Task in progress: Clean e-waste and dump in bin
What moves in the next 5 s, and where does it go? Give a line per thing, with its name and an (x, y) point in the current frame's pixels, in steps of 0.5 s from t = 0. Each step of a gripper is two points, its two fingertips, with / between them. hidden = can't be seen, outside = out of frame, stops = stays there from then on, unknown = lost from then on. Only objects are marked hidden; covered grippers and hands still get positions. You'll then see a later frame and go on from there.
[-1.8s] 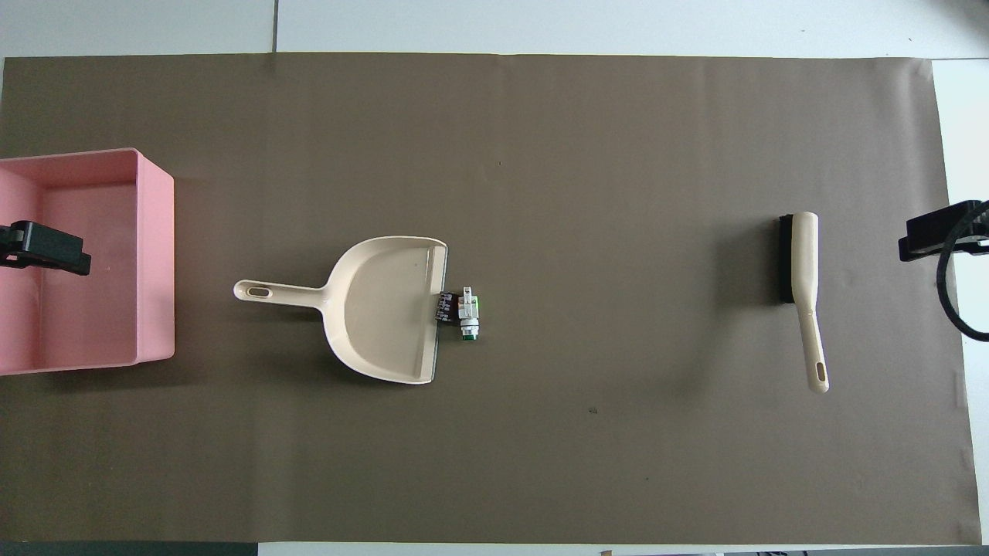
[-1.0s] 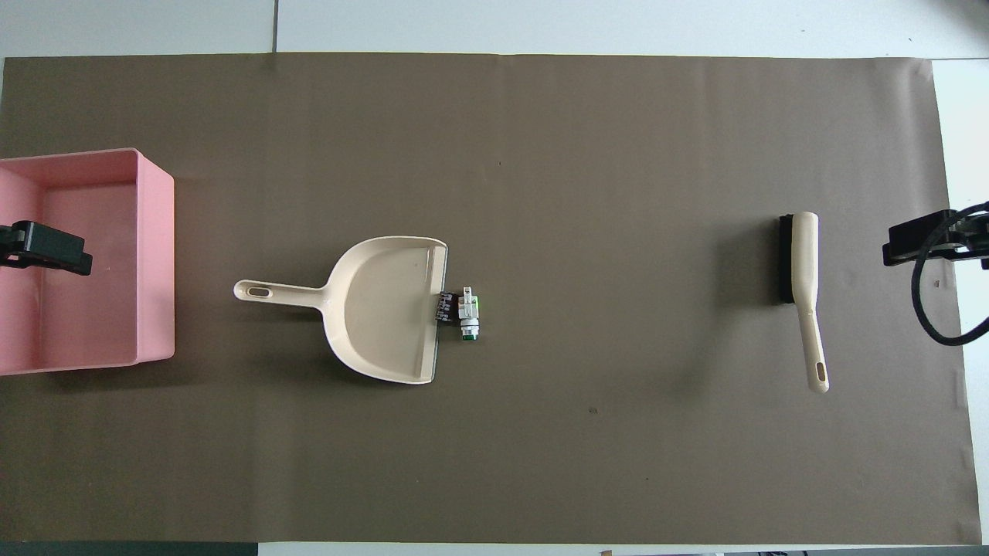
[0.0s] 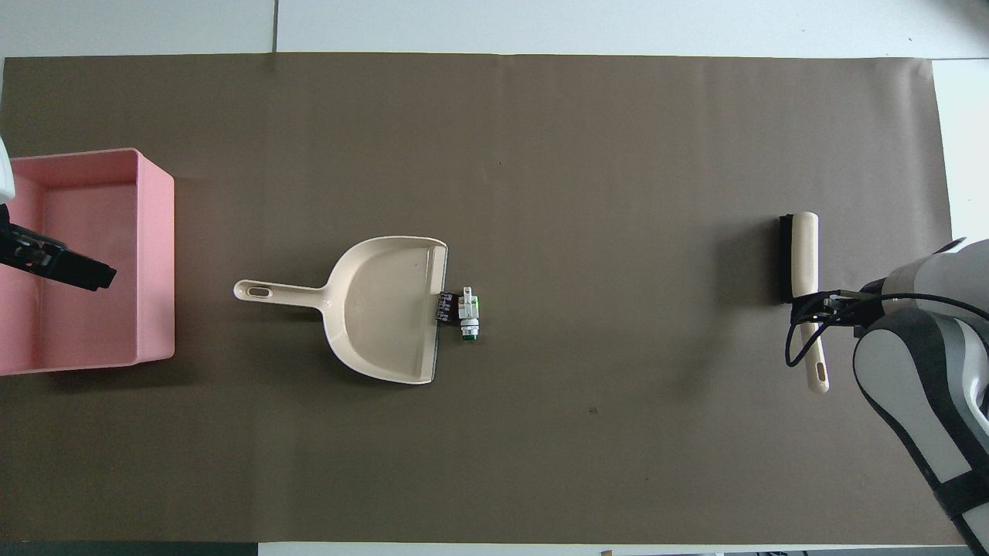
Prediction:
beige hand brush: (804, 293) (804, 293) (804, 293) (804, 293) (801, 287) (763, 281) (664, 315) (574, 351) (510, 362) (442, 368) (414, 373)
small black electronic component: (448, 307) (448, 307) (448, 307) (448, 307) (448, 307) (449, 305) (451, 301) (451, 301) (451, 301) hidden (362, 290)
white and green push-button switch: (470, 314) (470, 314) (470, 314) (470, 314) (470, 314) (470, 314) (470, 314) (470, 314) (470, 314) (420, 318) (387, 318)
robot's left gripper: (99, 275)/(26, 244) (146, 284)/(105, 228) (238, 291)/(224, 231) (274, 312)/(271, 258) (297, 325)/(295, 276) (299, 316)/(297, 290) stops
robot's right gripper: (854, 328)/(796, 315) (840, 339)/(784, 328) (837, 337)/(783, 326) (819, 335)/(793, 332) (815, 332)/(800, 331) (785, 327)/(767, 326) (672, 363)/(655, 364) (583, 394)/(566, 395) (517, 403)/(502, 403) (446, 402)/(430, 403) (412, 402)/(396, 400)

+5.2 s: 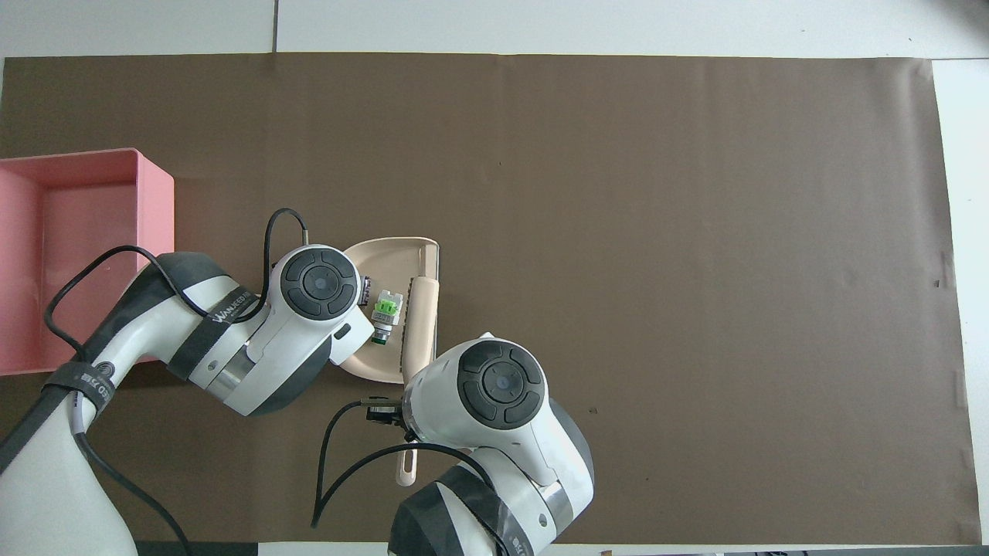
beige dustpan: (354, 307) (344, 302) (293, 281) (180, 249) (72, 251) (15, 258) (5, 261) (17, 255) (18, 251) (22, 235) (97, 250)
beige hand brush: (416, 375) (551, 341) (772, 284) (838, 288) (826, 290) (816, 294) stops
small black electronic component: (362, 290) (340, 286) (293, 267) (183, 233) (70, 233) (9, 234) hidden (28, 263) (112, 278) stops
white and green push-button switch: (386, 317) (377, 312) (327, 292) (214, 261) (99, 263) (29, 268) (19, 268) (80, 276) hidden hidden hidden
robot's left gripper: (292, 311)/(293, 291) (290, 313)/(290, 293) (231, 292)/(232, 271) (98, 257)/(99, 234) outside outside outside outside outside outside outside
robot's right gripper: (424, 411)/(407, 409) (586, 370)/(567, 367) (807, 327)/(789, 328) (859, 331)/(842, 332) (844, 330)/(828, 331) (834, 335)/(819, 336) (840, 338)/(812, 339) (871, 289)/(808, 296) (961, 243)/(879, 241) outside/(939, 235) outside/(924, 230)

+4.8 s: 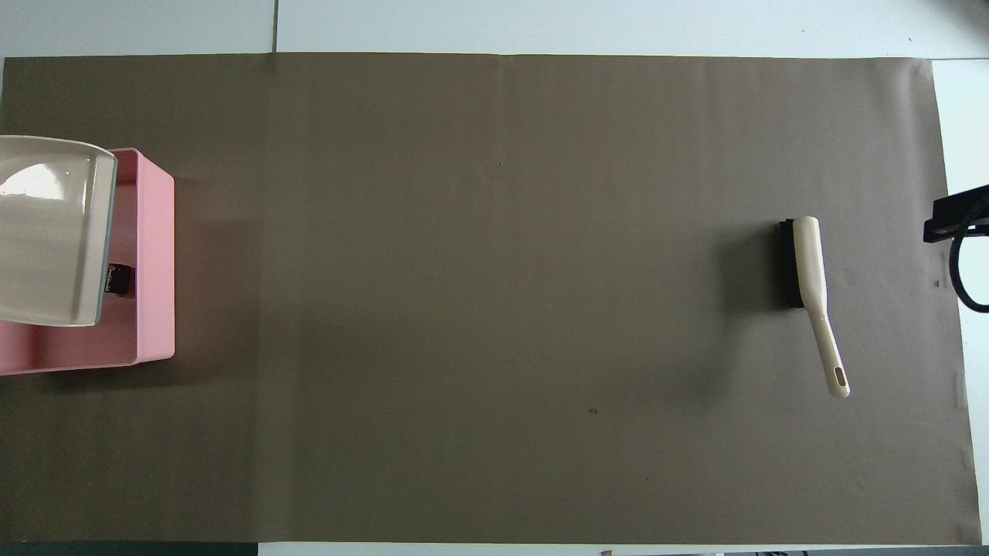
beige dustpan: (25, 232) (188, 273) (325, 306) (362, 310) stops
robot's left gripper: outside (109, 259)/(116, 236) (256, 304)/(259, 283) (302, 312)/(304, 292) (292, 310)/(293, 282) (223, 313)/(194, 260) (148, 292)/(90, 256) (114, 265)/(41, 258) (57, 281)/outside (66, 287)/outside (84, 263)/(1, 272)
robot's right gripper: outside/(936, 230) outside/(919, 235) outside/(909, 236) outside/(905, 253) outside/(903, 251) outside/(901, 252) stops

